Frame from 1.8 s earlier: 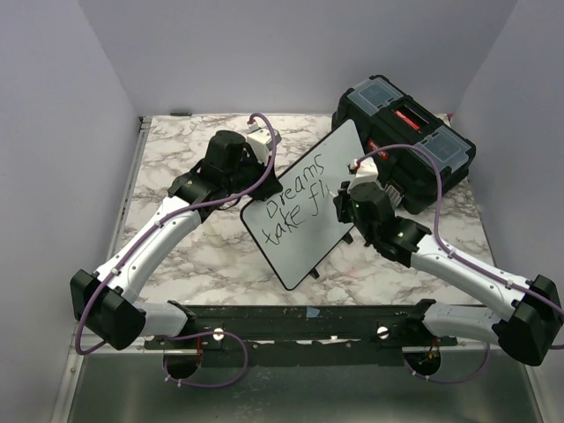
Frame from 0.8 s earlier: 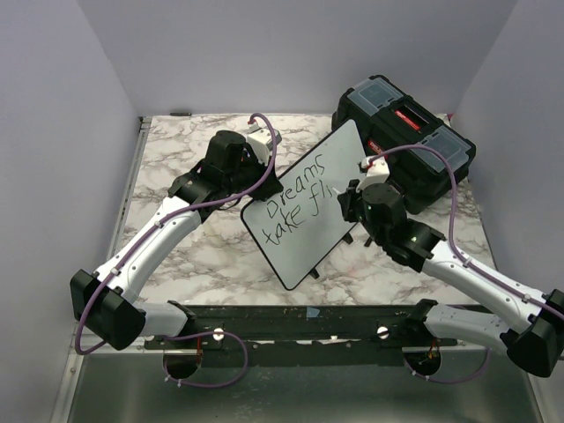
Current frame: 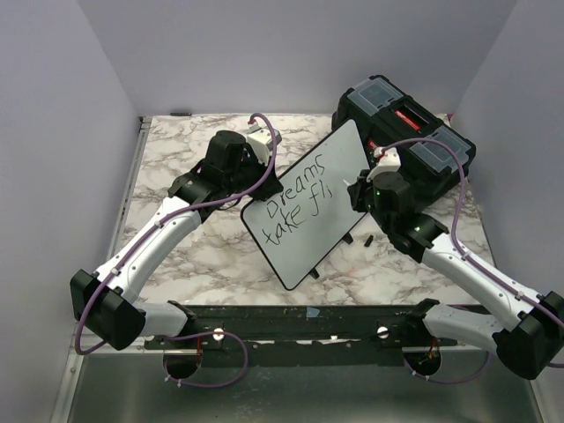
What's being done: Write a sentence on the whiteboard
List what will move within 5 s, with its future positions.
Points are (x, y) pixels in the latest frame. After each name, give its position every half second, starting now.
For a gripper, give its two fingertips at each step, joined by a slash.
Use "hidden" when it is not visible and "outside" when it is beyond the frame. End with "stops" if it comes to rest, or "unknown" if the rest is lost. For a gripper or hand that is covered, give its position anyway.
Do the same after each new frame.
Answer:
white marker pen: (354, 189) (356, 187) (352, 184) (348, 182) (347, 190) (350, 185) (351, 182) (352, 193) (353, 201) (351, 199) (351, 193)
robot's right gripper: (352, 187)/(353, 187) (354, 184)/(355, 184) (348, 182)/(350, 182) (343, 180)/(345, 180) (342, 189)/(344, 189) (346, 185)/(347, 185) (345, 180)/(347, 180) (347, 192)/(349, 192) (348, 200)/(350, 200) (347, 200)/(349, 200) (345, 194)/(346, 194)

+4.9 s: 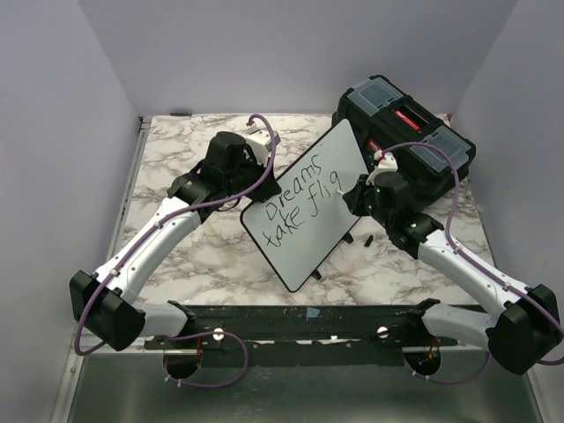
white marker pen: (350, 197) (353, 176) (352, 171) (350, 171) (350, 174) (351, 182) (352, 188) (351, 180) (352, 175) (353, 179) (354, 183)
robot's right gripper: (345, 196)/(347, 196) (351, 171)/(352, 171) (349, 169)/(350, 169) (348, 167)/(350, 167) (345, 173)/(347, 173) (348, 184)/(349, 184) (348, 186)/(349, 186) (346, 176)/(347, 176) (347, 172)/(349, 172) (348, 173)/(350, 173) (350, 181)/(352, 181)

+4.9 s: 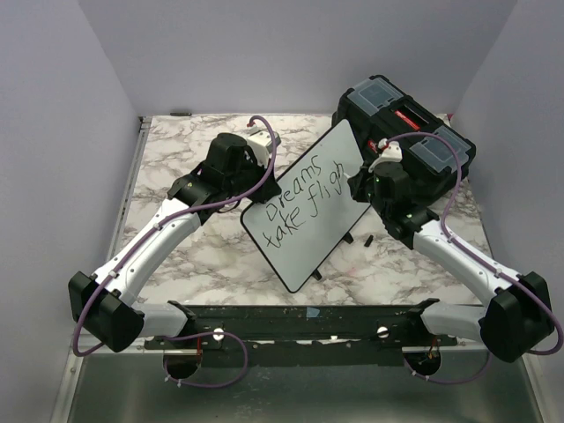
white marker pen: (354, 183) (358, 181) (360, 179) (356, 176) (358, 172) (357, 168) (356, 165) (355, 162) (357, 167) (359, 174) (362, 177)
robot's right gripper: (350, 180)/(352, 181) (356, 186)/(358, 186) (358, 175)/(359, 175) (353, 174)/(355, 174) (354, 168)/(355, 168) (359, 164)/(361, 164) (360, 154)/(361, 154) (353, 157)/(355, 157) (353, 164)/(355, 165) (355, 176)/(356, 176) (358, 174)/(360, 174)

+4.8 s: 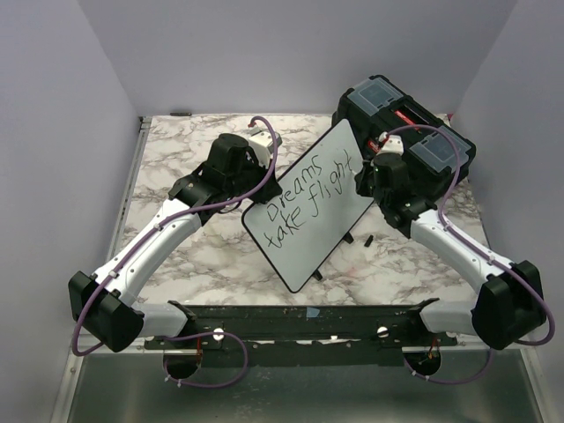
white marker pen: (360, 179) (365, 174) (372, 172) (361, 192) (346, 211) (328, 247) (315, 267) (312, 263) (314, 266) stops
robot's right gripper: (357, 177)/(358, 177) (362, 170)/(364, 170) (370, 169)/(371, 169) (357, 189)/(359, 189) (341, 208)/(342, 208) (322, 244)/(324, 244) (310, 267)/(311, 266) (305, 259)/(307, 258) (306, 259)/(307, 258) (312, 267)/(313, 266) (311, 266)/(312, 265)

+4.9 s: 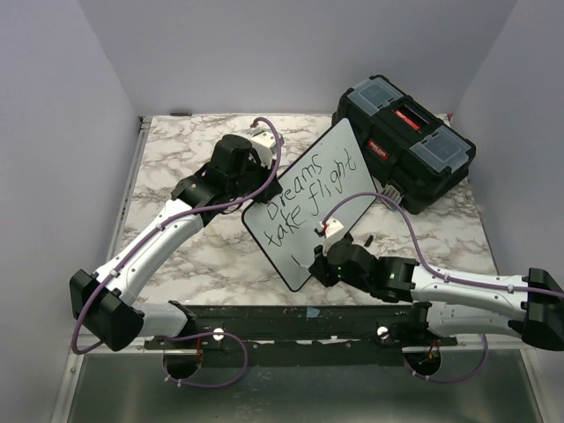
white marker pen: (316, 270) (311, 264) (312, 252) (319, 253) (326, 257) (331, 252) (330, 242) (326, 236) (324, 238) (325, 243) (327, 245)
robot's right gripper: (311, 266)/(312, 265) (306, 260)/(307, 259) (308, 248)/(310, 247) (315, 250)/(317, 250) (321, 257)/(322, 256) (328, 254)/(329, 253) (327, 239)/(328, 238) (322, 233)/(323, 233) (319, 237)/(320, 236) (319, 242)/(321, 241) (321, 243)/(323, 243)

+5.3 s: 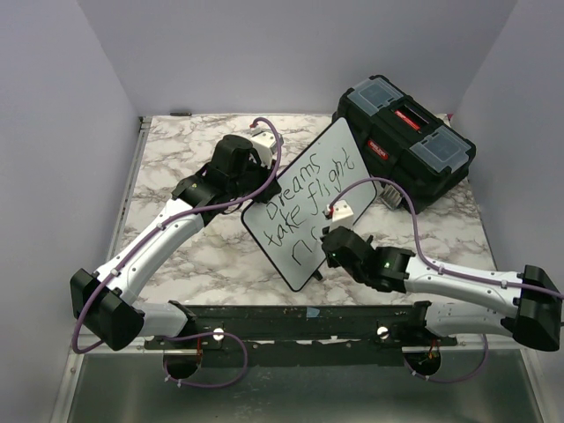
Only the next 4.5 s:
white marker pen: (329, 245) (325, 239) (322, 234) (326, 231) (338, 226) (338, 227) (334, 228) (335, 229) (338, 233) (341, 234)
robot's right gripper: (324, 244)/(326, 243) (322, 234)/(324, 233) (320, 233)/(321, 232) (321, 229)/(323, 228) (332, 225)/(333, 224) (334, 224)/(335, 224) (329, 225)/(331, 224) (329, 226)/(331, 226) (333, 231)/(334, 231) (337, 234)/(338, 234)

